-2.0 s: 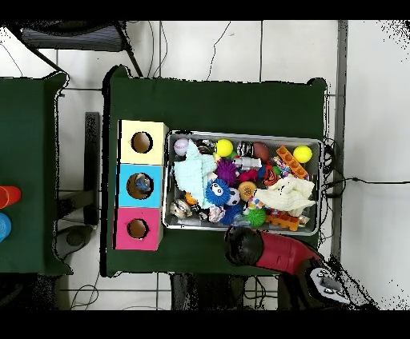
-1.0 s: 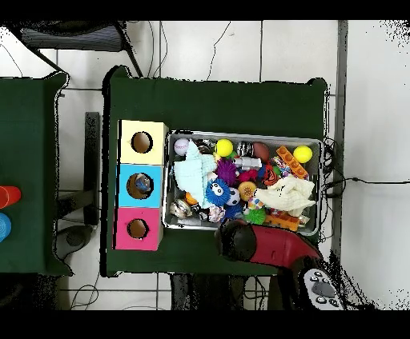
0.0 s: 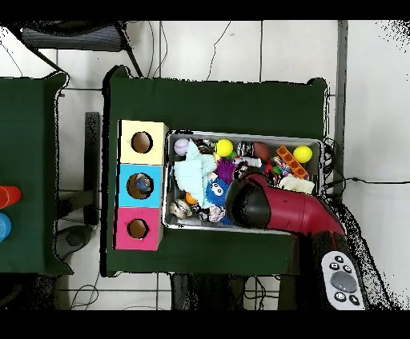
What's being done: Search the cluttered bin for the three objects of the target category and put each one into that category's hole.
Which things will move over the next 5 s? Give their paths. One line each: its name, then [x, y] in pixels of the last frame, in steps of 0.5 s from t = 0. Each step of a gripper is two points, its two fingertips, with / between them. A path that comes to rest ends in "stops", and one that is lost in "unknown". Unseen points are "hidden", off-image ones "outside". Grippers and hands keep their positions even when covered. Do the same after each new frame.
gripper: [251, 163]/[263, 167] [246, 181]/[258, 185] [233, 195]/[245, 198] [231, 182]/[243, 185] [244, 176]/[257, 179] [248, 180]/[262, 183] [239, 200]/[250, 207] [251, 207]/[260, 216] [253, 217]/[262, 226] [248, 214]/[257, 223] [250, 213]/[258, 222]

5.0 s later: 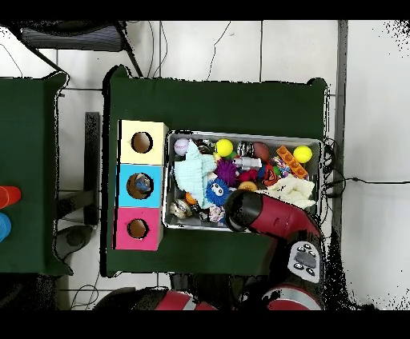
gripper: [250, 213]/[258, 222] [248, 219]/[256, 228] [247, 216]/[254, 227] [247, 212]/[254, 222] [247, 207]/[253, 217] [242, 209]/[249, 219] [237, 214]/[243, 225] [237, 214]/[243, 225] [240, 216]/[246, 227] [239, 217]/[246, 228] [240, 220]/[247, 230]

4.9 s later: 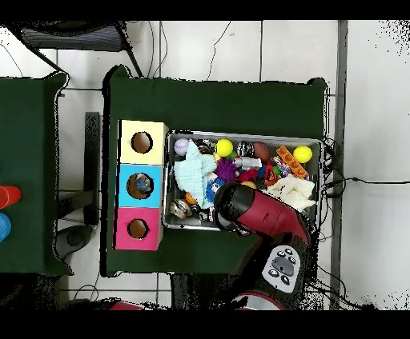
gripper: [239, 218]/[246, 229] [240, 222]/[247, 232] [245, 218]/[252, 228] [248, 214]/[255, 224] stops

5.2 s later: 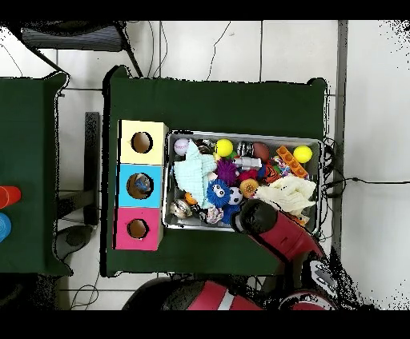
gripper: [250, 213]/[254, 224] [245, 209]/[250, 220] [242, 209]/[247, 219] [243, 210]/[248, 220] [243, 208]/[249, 219] [249, 202]/[255, 213] [251, 196]/[259, 207] [249, 200]/[256, 210] [246, 207]/[253, 217] [244, 216]/[251, 226] [243, 217]/[251, 227]

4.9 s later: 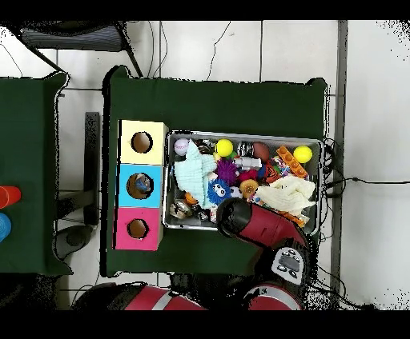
gripper: [243, 217]/[251, 227] [244, 217]/[251, 227] [250, 212]/[257, 222] [250, 212]/[256, 223] [250, 212]/[256, 223] [254, 208]/[261, 218] [254, 202]/[260, 212] [254, 202]/[260, 212] [249, 205]/[255, 214] [245, 205]/[252, 214] [245, 203]/[252, 213]

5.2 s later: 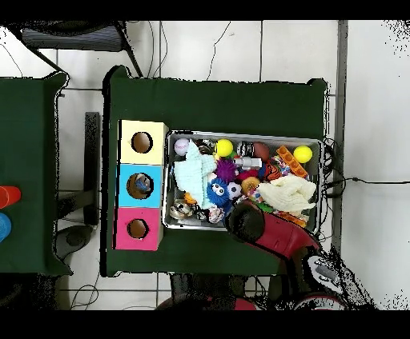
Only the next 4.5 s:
gripper: [245, 201]/[252, 210] [244, 199]/[252, 208] [243, 199]/[250, 208] [238, 206]/[245, 215] [232, 213]/[241, 222] [236, 217]/[245, 226] [245, 216]/[254, 224] [246, 214]/[255, 222] stops

